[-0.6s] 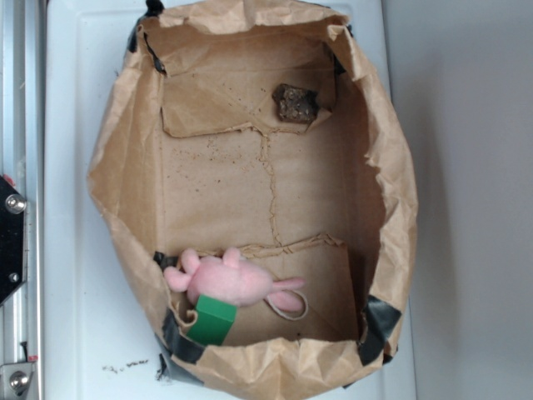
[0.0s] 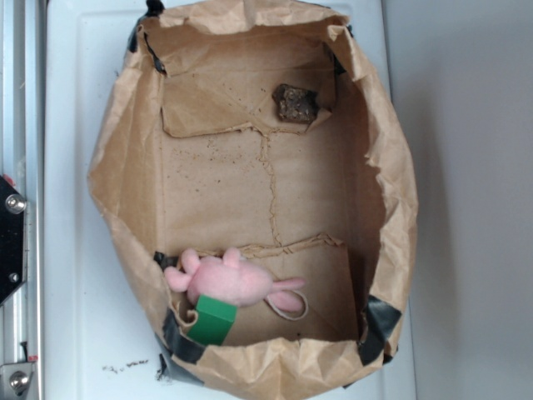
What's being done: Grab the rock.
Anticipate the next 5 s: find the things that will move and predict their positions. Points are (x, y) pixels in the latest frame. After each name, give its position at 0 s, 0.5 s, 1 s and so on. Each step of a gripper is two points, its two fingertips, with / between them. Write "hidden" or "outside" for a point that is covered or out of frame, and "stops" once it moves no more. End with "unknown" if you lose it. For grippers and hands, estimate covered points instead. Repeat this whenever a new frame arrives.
black robot gripper: outside outside (301, 227)/(246, 96) (306, 210)/(252, 83) (312, 182)/(262, 62) (315, 175)/(266, 59) (317, 169)/(269, 56) (326, 157)/(275, 50) (329, 147)/(276, 49) (313, 149)/(270, 54) (302, 150)/(268, 55)

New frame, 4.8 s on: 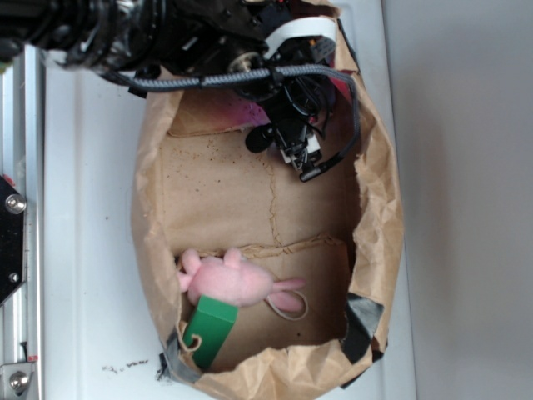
black robot gripper: (301, 150)/(268, 54) (302, 149)/(269, 55) (302, 149)/(270, 57) (302, 148)/(271, 58) (301, 150)/(271, 58) (307, 144)/(274, 65) (311, 136)/(281, 75) (311, 133)/(282, 78) (292, 131)/(266, 74) (255, 122)/(233, 61) (249, 137)/(234, 72)

